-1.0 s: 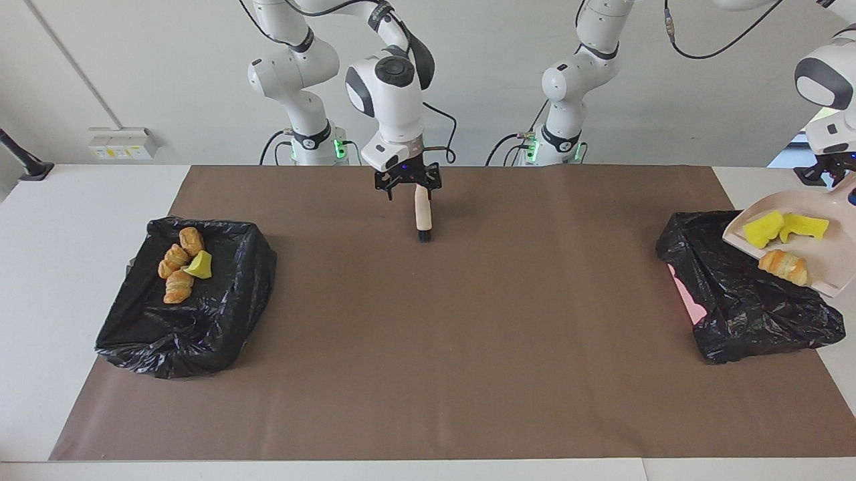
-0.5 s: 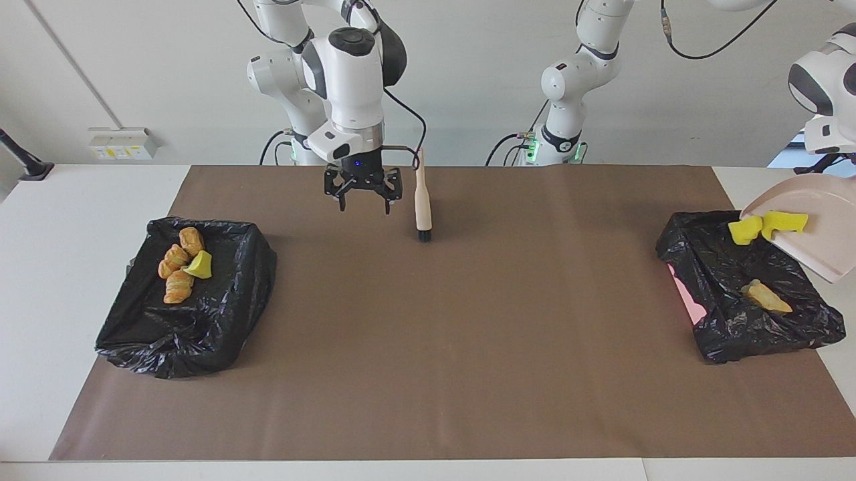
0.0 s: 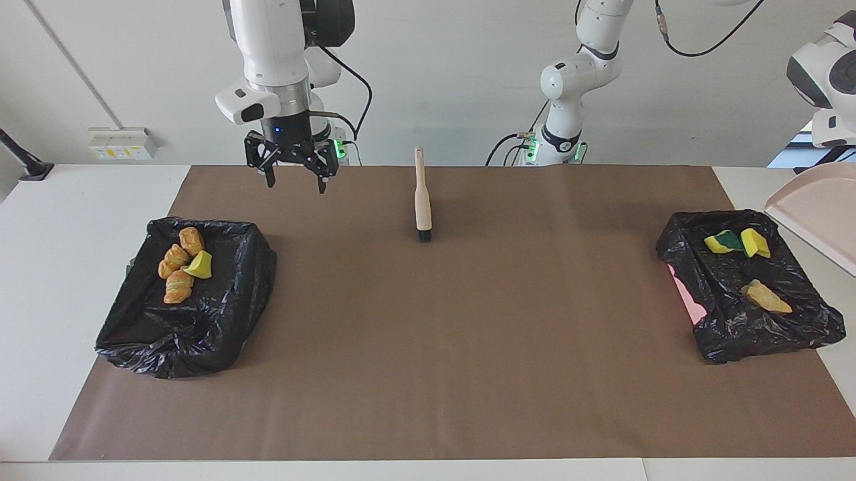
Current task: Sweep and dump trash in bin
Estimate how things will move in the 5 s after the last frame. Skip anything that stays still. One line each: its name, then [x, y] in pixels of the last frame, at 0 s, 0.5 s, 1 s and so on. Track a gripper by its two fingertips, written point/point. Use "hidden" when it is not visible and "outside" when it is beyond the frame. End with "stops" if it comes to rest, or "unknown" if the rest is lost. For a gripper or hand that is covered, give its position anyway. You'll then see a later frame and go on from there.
pale pink dustpan: [832, 214] [811, 231] [760, 268] [646, 301] [551, 313] [479, 310] [444, 331] stops
robot's left gripper: outside outside [791, 216]/[809, 224] [661, 258]/[676, 264] [558, 262]/[572, 266] [471, 259]/[485, 260] [430, 285]/[444, 284] [429, 288]/[447, 288] [423, 285]/[462, 288] [523, 247]/[569, 253] [632, 185]/[683, 192]
robot's right gripper: [275, 186]/[321, 191] [218, 149]/[266, 155] [180, 140]/[228, 142] [184, 150]/[232, 151] stops

